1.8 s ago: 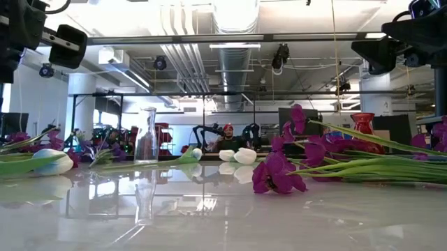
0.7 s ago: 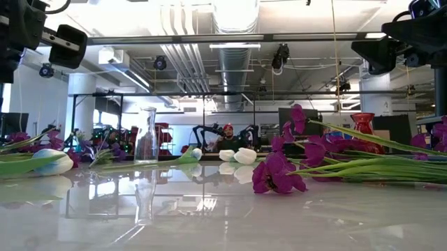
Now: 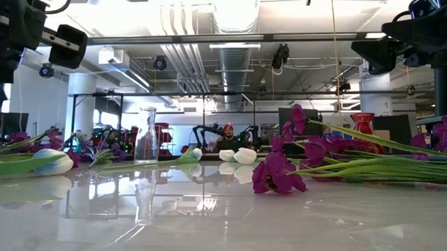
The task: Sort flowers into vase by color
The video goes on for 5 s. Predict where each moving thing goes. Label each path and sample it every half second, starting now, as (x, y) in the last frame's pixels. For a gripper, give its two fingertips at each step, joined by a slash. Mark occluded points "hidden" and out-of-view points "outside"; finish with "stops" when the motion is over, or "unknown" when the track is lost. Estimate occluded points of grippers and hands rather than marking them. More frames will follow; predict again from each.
white tulip: (274, 159) (274, 159) (274, 159) (274, 159) (274, 159) (274, 159) (274, 159) (274, 159) (268, 152) (246, 106) (242, 25)
robot's left gripper: outside outside outside outside (128, 35)/(128, 35) (142, 41)/(142, 41) (142, 41)/(142, 41) (144, 39)/(144, 39) (147, 42)/(147, 42) (148, 37)/(148, 37) (149, 31)/(149, 31)
robot's right gripper: (383, 41)/(354, 54) (379, 30)/(352, 58) (344, 20)/(330, 52) (326, 22)/(327, 53) (299, 12)/(297, 36) (263, 54)/(266, 55) (271, 129)/(269, 124) (274, 159)/(272, 156) (272, 163)/(272, 162) (247, 105)/(247, 105) (239, 17)/(239, 17)

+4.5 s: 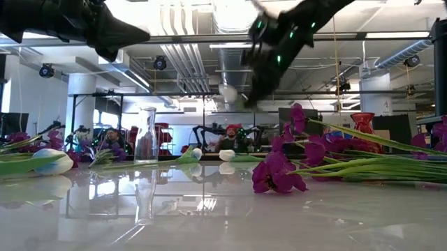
white tulip: (246, 106) (242, 25) (273, 16) (305, 7) (323, 8) (333, 15) (332, 36) (331, 57) (330, 77) stops
robot's left gripper: (148, 37)/(148, 37) (149, 31)/(149, 31) (151, 15)/(151, 15) (151, 22)/(151, 22) (156, 31)/(156, 31) (157, 28)/(157, 28) (158, 26)/(158, 26) (158, 25)/(158, 25) (158, 26)/(158, 26) (148, 65)/(148, 65) (112, 89)/(112, 89)
robot's right gripper: (247, 105)/(247, 105) (239, 17)/(239, 17) (248, 7)/(248, 7) outside (320, 8)/(320, 8) (327, 5)/(327, 5) (329, 23)/(329, 23) (328, 30)/(330, 32) (335, 41)/(340, 47) (347, 54)/(353, 64) (366, 64)/(372, 78)

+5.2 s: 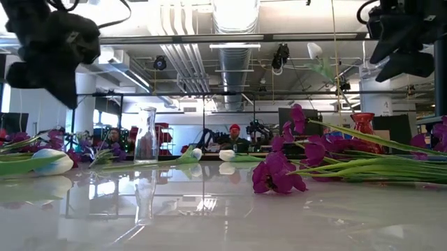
magenta flower bunch: (24, 149) (24, 149) (24, 149) (24, 149) (24, 149) (24, 149) (24, 150) (31, 146) (74, 119) (147, 40) (166, 16)
robot's left gripper: (73, 108)/(73, 108) (22, 133)/(26, 133) outside/(4, 145) outside/(0, 156) outside outside outside outside (66, 117)/(66, 117) (174, 2)/(174, 2) (169, 11)/(169, 11)
robot's right gripper: (374, 69)/(379, 82) (376, 70)/(378, 83) (376, 70)/(378, 83) (376, 70)/(377, 83) (375, 70)/(377, 83) (373, 69)/(375, 82) (372, 70)/(374, 82) (372, 70)/(374, 82) (372, 70)/(373, 82) (370, 70)/(371, 82) (366, 70)/(368, 81)

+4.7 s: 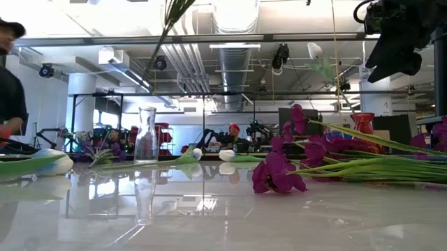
magenta flower bunch: (177, 8) (160, 21) (150, 36) (153, 55) (154, 71) (153, 80) (155, 85) stops
robot's left gripper: outside (152, 26)/(152, 26) (150, 43)/(150, 43) (154, 59)/(154, 59) (151, 72)/(154, 71) (145, 83)/(153, 81) (137, 96)/(149, 92) (124, 99)/(137, 95) (107, 82)/(121, 74) (102, 62)/(113, 49) (115, 65)/(124, 53)
robot's right gripper: (370, 71)/(371, 82) (361, 65)/(362, 77) (359, 63)/(360, 75) (359, 63)/(360, 75) (359, 63)/(360, 75) (359, 63)/(360, 75) (359, 63)/(360, 75) (359, 62)/(361, 75) (370, 62)/(371, 79) (405, 77)/(406, 95) (405, 49)/(403, 74)

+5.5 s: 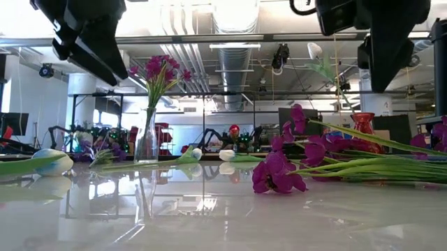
magenta flower bunch: (341, 159) (341, 159) (341, 159) (337, 158) (334, 156) hidden hidden hidden (199, 2) (198, 3) (183, 3)
robot's left gripper: (115, 83)/(124, 77) (113, 88)/(122, 83) (113, 83)/(121, 77) (115, 83)/(123, 76) (129, 73)/(139, 64) (137, 61)/(141, 50) (168, 9)/outside (201, 30)/(206, 12) (211, 25)/(216, 13) (211, 28)/(211, 27) (205, 28)/(205, 28)
robot's right gripper: (383, 69)/(380, 89) (386, 78)/(381, 102) (429, 124)/(414, 135) (417, 173)/(402, 169) (385, 167)/(383, 166) (308, 62)/(308, 63) outside outside outside outside outside/(203, 2)

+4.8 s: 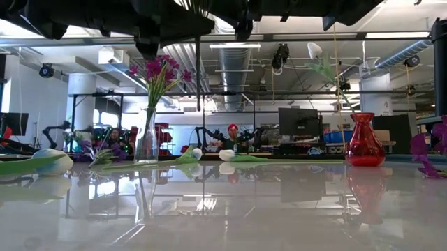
magenta flower bunch: (197, 3) (163, 1) (147, 9) (146, 25) (149, 45) (145, 56) (144, 76) stops
robot's left gripper: (210, 28)/(210, 28) (174, 24)/(174, 24) (150, 32)/(150, 32) (153, 57)/(153, 57) (156, 71)/(156, 71) (152, 77)/(157, 76) (142, 92)/(154, 90) (122, 99)/(135, 94) (103, 97)/(117, 91) (107, 86)/(113, 73) (133, 102)/(140, 97)
robot's right gripper: outside outside/(216, 6) outside/(218, 13) outside/(218, 13) outside/(218, 13) outside/(219, 16) outside/(219, 17) outside/(220, 20) (223, 3)/(222, 26) (263, 28)/(256, 50) (340, 69)/(326, 90)

